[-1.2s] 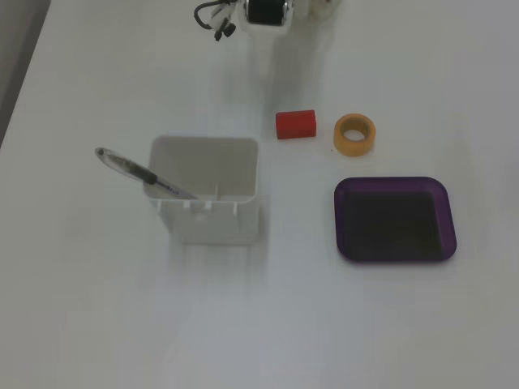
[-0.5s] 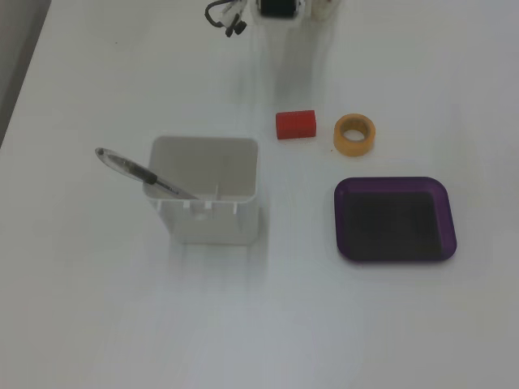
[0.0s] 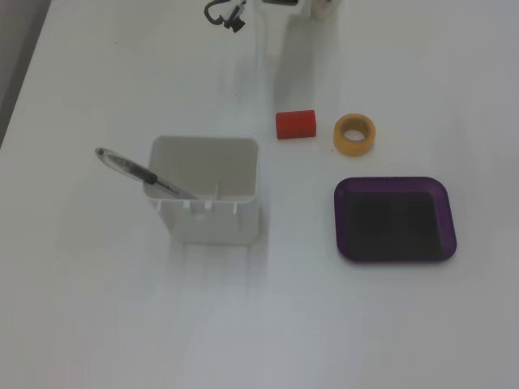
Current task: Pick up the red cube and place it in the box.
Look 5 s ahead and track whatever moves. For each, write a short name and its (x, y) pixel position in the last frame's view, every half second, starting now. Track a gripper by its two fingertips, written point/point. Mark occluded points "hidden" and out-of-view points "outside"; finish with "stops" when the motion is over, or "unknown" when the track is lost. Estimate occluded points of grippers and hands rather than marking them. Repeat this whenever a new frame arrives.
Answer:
red cube: (296, 125) (296, 125) (296, 125) (296, 125) (304, 122) (343, 109) (382, 95) (405, 139) (383, 189) (376, 197) (376, 199)
gripper: (271, 68)/(271, 69) (272, 71)/(272, 76) (295, 93)/(299, 112) (295, 113)/(299, 134) (294, 122)/(297, 137) (303, 110)/(305, 115) (377, 88)/(381, 90) (417, 150)/(419, 153) (394, 193)/(396, 198) (382, 201)/(383, 206) (387, 193)/(392, 207)

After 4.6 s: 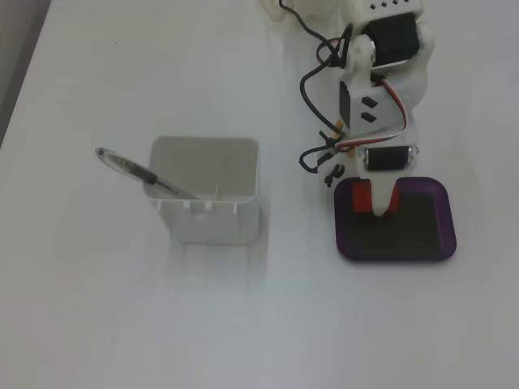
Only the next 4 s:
gripper: (379, 199)/(381, 205) (391, 189)/(397, 204) (390, 131)/(399, 150) (343, 61)/(348, 74) (323, 61)/(325, 69) (317, 77)/(319, 84) (317, 79)/(318, 83) (316, 78)/(316, 78) (316, 78)/(316, 78)

